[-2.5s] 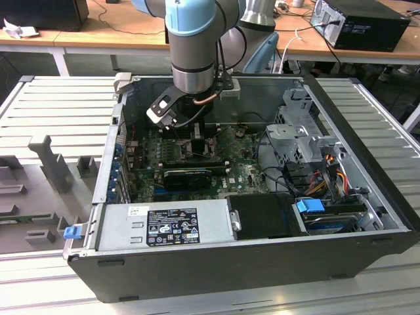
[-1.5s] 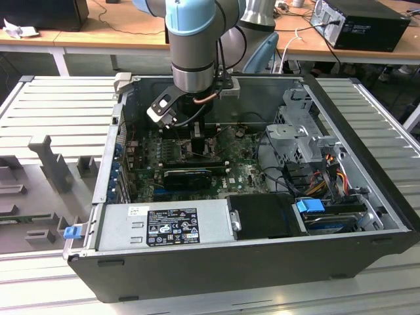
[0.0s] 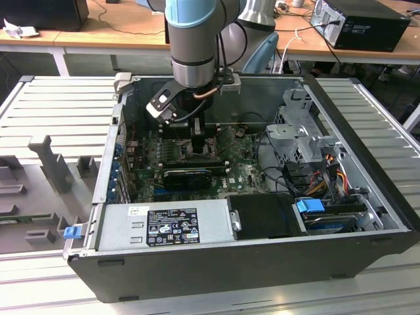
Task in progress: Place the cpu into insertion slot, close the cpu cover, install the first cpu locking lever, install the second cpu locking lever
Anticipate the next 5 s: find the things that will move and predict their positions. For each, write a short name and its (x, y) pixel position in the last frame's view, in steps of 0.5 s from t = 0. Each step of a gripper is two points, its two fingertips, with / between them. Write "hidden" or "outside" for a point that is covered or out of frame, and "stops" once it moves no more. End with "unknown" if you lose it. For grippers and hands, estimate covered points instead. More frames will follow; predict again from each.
gripper: (198, 155)/(197, 140) (198, 151)/(197, 143) (198, 146)/(198, 146) (198, 145)/(198, 144) (198, 143)/(198, 143) (201, 143)/(201, 143) (201, 140)/(201, 140) (201, 138)/(201, 138) (201, 137)/(201, 137) (201, 135)/(201, 135) (201, 133)/(201, 133)

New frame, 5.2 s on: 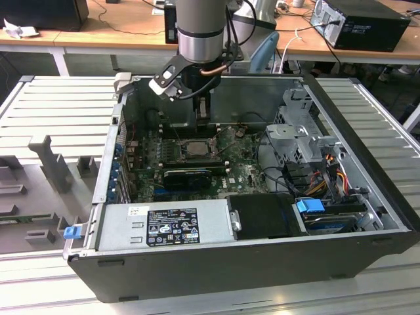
gripper: (201, 132)/(201, 132) (203, 132)/(203, 132) (207, 132)/(207, 131) (207, 129)/(207, 129) (209, 129)/(209, 129) (213, 129)/(213, 129) (216, 129)/(216, 129) (222, 129)/(221, 128) (226, 129)/(226, 128) (229, 128)/(229, 128) (232, 128)/(232, 128)

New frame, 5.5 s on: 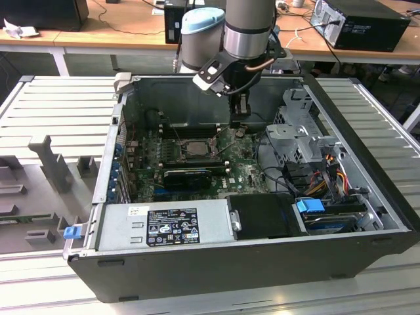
gripper: (234, 129)/(234, 128) (237, 130)/(237, 129) (240, 131)/(240, 131) (241, 134)/(241, 134) (241, 137)/(241, 137) (239, 137)/(239, 137) (238, 137)/(238, 137) stops

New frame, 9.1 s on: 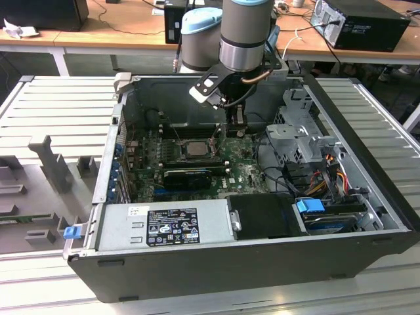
gripper: (231, 137)/(231, 137) (230, 137)/(230, 137) (230, 137)/(230, 137) (229, 137)/(229, 137) (228, 137)/(228, 137) (227, 137)/(227, 137) (226, 137)/(226, 137) (225, 137)/(225, 137) (224, 138)/(224, 137) stops

